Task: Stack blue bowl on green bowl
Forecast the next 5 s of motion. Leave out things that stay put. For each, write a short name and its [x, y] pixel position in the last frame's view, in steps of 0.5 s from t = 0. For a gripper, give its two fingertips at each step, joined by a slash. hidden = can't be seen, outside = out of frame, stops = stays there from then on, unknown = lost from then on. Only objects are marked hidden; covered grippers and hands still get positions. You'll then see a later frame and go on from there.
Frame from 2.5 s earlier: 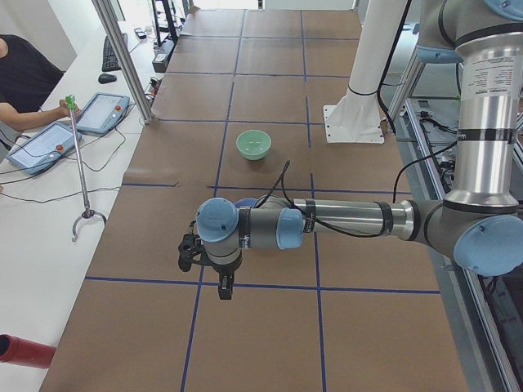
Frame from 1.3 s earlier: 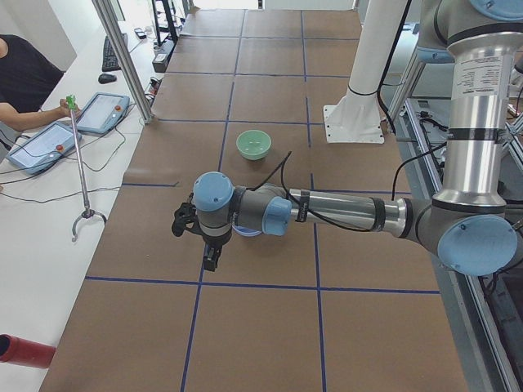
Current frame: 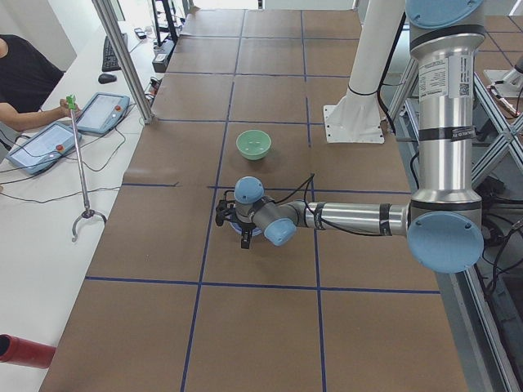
blue bowl: [248, 217] [249, 204] [251, 191] [251, 173] [249, 137] [249, 120] [250, 125] [250, 129] [250, 132] [251, 134] [252, 137]
robot gripper: [245, 248]/[246, 236] [245, 232]/[246, 223] [246, 216]/[247, 210] [247, 195]/[247, 191] [250, 155]/[250, 151] [254, 137]/[254, 133] [253, 141]/[252, 138] [251, 145]/[250, 142] [250, 147]/[250, 144] [248, 149]/[248, 144] [241, 148]/[243, 142]

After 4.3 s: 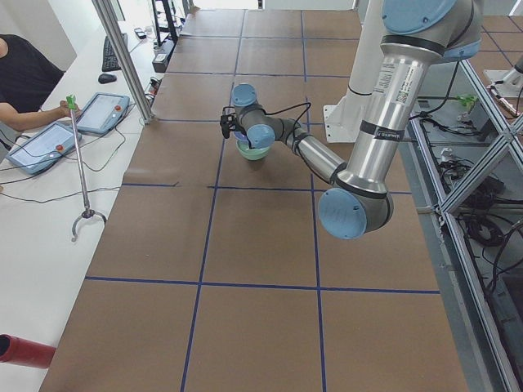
robot gripper: [250, 149]/[250, 145] [244, 148]/[245, 143] [237, 148]/[239, 141] [229, 171]/[232, 164] [220, 220]/[224, 211] [211, 268]/[215, 259] [232, 294]/[234, 283] [236, 298]/[237, 287] stops

